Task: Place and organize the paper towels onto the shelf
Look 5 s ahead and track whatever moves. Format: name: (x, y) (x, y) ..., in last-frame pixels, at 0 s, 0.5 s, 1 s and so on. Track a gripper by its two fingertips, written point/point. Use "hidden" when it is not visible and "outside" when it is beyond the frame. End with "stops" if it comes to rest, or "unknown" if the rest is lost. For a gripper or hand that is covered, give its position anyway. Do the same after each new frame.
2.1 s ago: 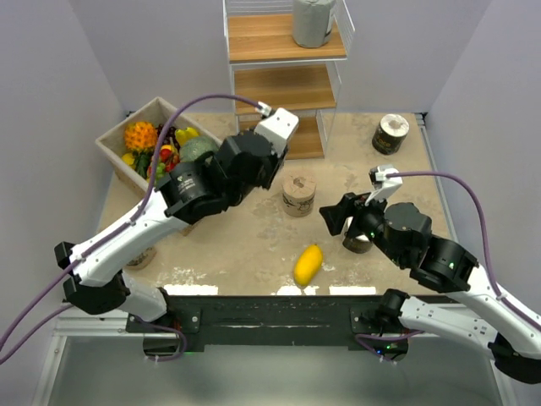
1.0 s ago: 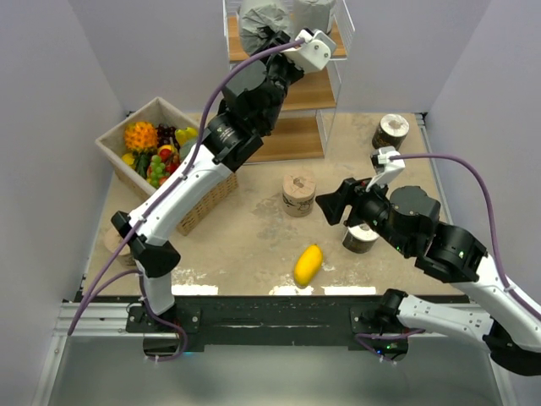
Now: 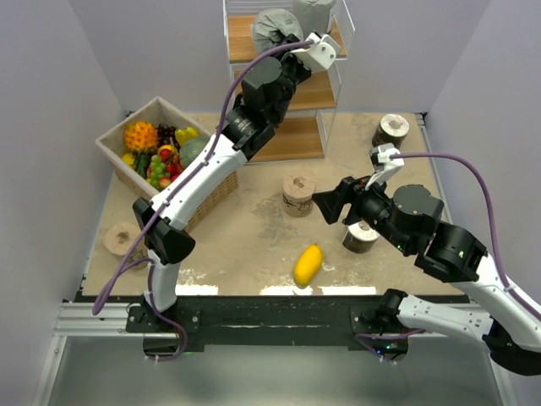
gray wrapped paper roll: (276, 33) (270, 25) (257, 20) (260, 16) (263, 19) stops
robot's left gripper: (284, 37)/(295, 46) (274, 21)/(292, 35) (262, 5)/(284, 18) outside/(286, 11) (253, 11)/(290, 31) (195, 136)/(233, 148) (191, 209)/(221, 218) (198, 207)/(228, 219) (199, 207)/(229, 219) (189, 204)/(219, 215) (188, 204)/(218, 214)
robot's right gripper: (313, 194)/(334, 187) (313, 194)/(335, 187) (314, 194)/(337, 187) (310, 194)/(332, 187) (313, 196)/(336, 190) (312, 203)/(336, 200) (309, 184)/(332, 185) (305, 177)/(325, 180) (291, 171)/(312, 171) (280, 185)/(299, 179) (287, 190)/(297, 186)

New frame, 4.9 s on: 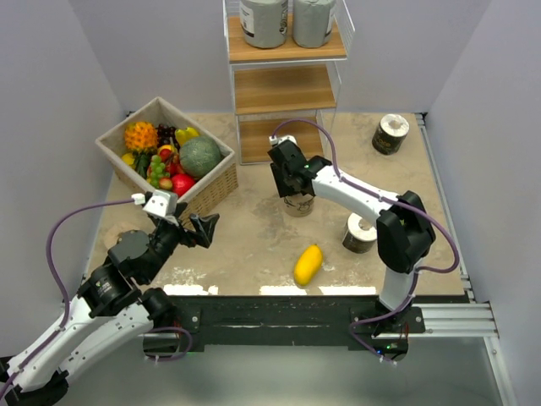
brown wrapped paper roll: (298, 195) (299, 198) (276, 187) (276, 194) (280, 222) (278, 240) (278, 240) hidden hidden (276, 220) (283, 193)
yellow mango: (308, 265) (308, 265) (308, 265) (308, 265) (361, 264) (421, 263) hidden hidden hidden (449, 251) (451, 254)
robot's left gripper: (187, 203)/(218, 213) (207, 208)/(233, 214) (235, 191)/(256, 197) (233, 191)/(250, 194) (217, 205)/(240, 204) (236, 213)/(259, 224) (274, 228)/(292, 251) (276, 230)/(293, 252) (278, 238)/(289, 252) (266, 206)/(276, 211) (270, 182)/(276, 182)
robot's right gripper: (286, 190)/(298, 186) (295, 184)/(303, 182) (287, 178)/(291, 176) (288, 176)/(290, 175) (280, 185)/(284, 187) (308, 176)/(321, 178) (345, 165)/(362, 169) (350, 166)/(368, 170) (348, 169)/(366, 172) (317, 192)/(333, 191) (311, 204)/(319, 200)

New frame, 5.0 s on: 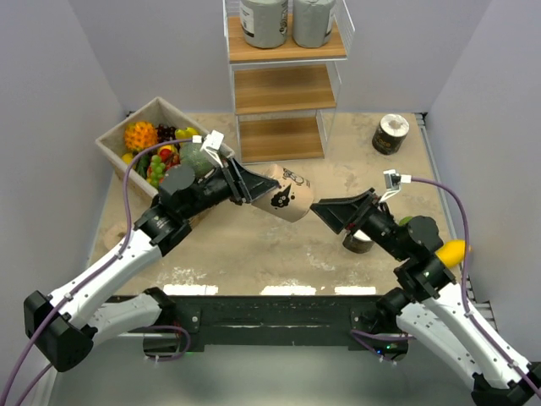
brown wrapped paper roll: (283, 193) (283, 196) (287, 206) (286, 234) (281, 235) (280, 237) (271, 215) (259, 179) (267, 108) (259, 92) (261, 86)
robot's left gripper: (270, 182)/(276, 182) (268, 180)/(271, 179) (265, 199)/(270, 197) (249, 221)/(266, 216) (209, 195)/(239, 195) (179, 200)/(211, 205) (175, 200)/(208, 204) (167, 199)/(201, 202) (163, 199)/(197, 200) stops
robot's right gripper: (311, 204)/(319, 200) (305, 200)/(309, 199) (303, 195)/(309, 197) (290, 204)/(302, 207) (290, 200)/(312, 200) (282, 226)/(306, 226) (279, 233)/(292, 233) (269, 169)/(279, 172) (273, 111)/(282, 117) (265, 93)/(273, 101) (265, 86)/(274, 97)

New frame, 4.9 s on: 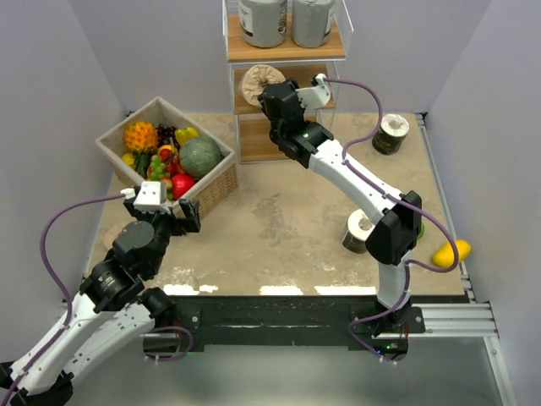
brown wrapped paper roll: (263, 86) (255, 85) stops
brown wrapped paper roll: (130, 245) (130, 245) (130, 245) (130, 245) (130, 245) (130, 245) (130, 245) (130, 245) (130, 245) (128, 244) (116, 205)
robot's left gripper: (162, 199)/(197, 200) (162, 199)/(197, 200) (162, 199)/(197, 201) (158, 208)/(190, 201) (137, 212)/(165, 191) (99, 227)/(114, 199) (111, 260)/(124, 233) (111, 256)/(122, 231) (114, 263)/(122, 240) (118, 258)/(121, 249) (96, 217)/(100, 207)
robot's right gripper: (269, 88)/(276, 98) (261, 80)/(271, 95) (261, 75)/(271, 90) (258, 98)/(272, 111) (266, 167)/(284, 170) (285, 182)/(304, 184) (281, 190)/(299, 191) (278, 194)/(296, 195) (278, 194)/(296, 194) (280, 193)/(299, 193) (288, 184)/(308, 183)

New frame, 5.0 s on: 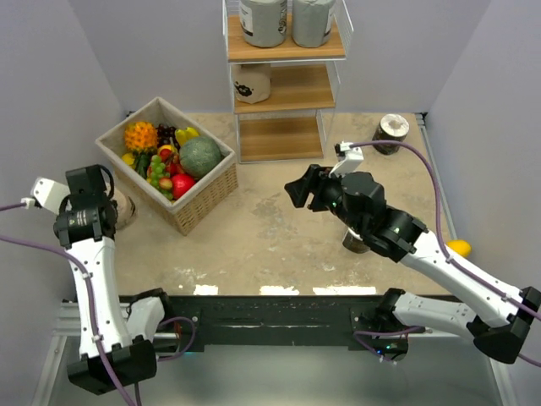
brown wrapped paper roll: (112, 207) (179, 164) (274, 190) (272, 217) (271, 220) (270, 220) (270, 220) (274, 203) (282, 163) (300, 91) (301, 87)
robot's left gripper: (97, 222)/(101, 212) (158, 170)/(166, 164) (262, 187)/(271, 187) (258, 204)/(274, 206) (238, 188)/(268, 191) (183, 200)/(217, 203) (166, 200)/(201, 200) (159, 201)/(194, 199) (154, 201)/(190, 198) (151, 202)/(187, 198) (149, 202)/(185, 198)
robot's right gripper: (287, 185)/(307, 184) (312, 182)/(332, 181) (334, 189)/(355, 191) (326, 197)/(348, 199) (303, 200)/(326, 202) (277, 202)/(302, 203) (273, 210)/(295, 211) (276, 212)/(288, 213) (292, 154)/(301, 159) (312, 94)/(318, 102) (311, 87)/(317, 96)

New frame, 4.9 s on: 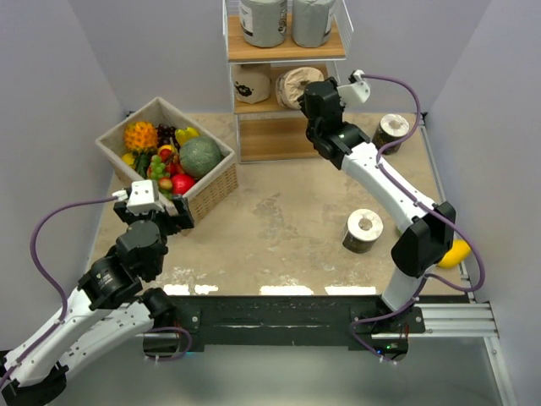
brown wrapped paper roll: (299, 88) (304, 83) (302, 85) (292, 81) stops
black wrapped paper roll: (362, 232) (362, 232) (362, 232) (362, 232) (362, 232) (362, 232) (362, 232) (362, 232) (362, 232) (347, 228) (307, 232)
robot's left gripper: (149, 202)/(185, 198) (149, 202)/(185, 198) (149, 202)/(185, 198) (146, 202)/(181, 198) (146, 202)/(182, 198) (149, 201)/(184, 197) (151, 201)/(186, 197) (164, 200)/(199, 200) stops
robot's right gripper: (310, 90)/(316, 98) (314, 83)/(322, 93) (312, 83)/(321, 96) (315, 68)/(324, 83) (321, 87)/(334, 101) (370, 164)/(389, 177) (357, 207)/(376, 215) (377, 217)/(395, 229) (366, 213)/(386, 224) (352, 211)/(368, 220) (310, 210)/(323, 216)

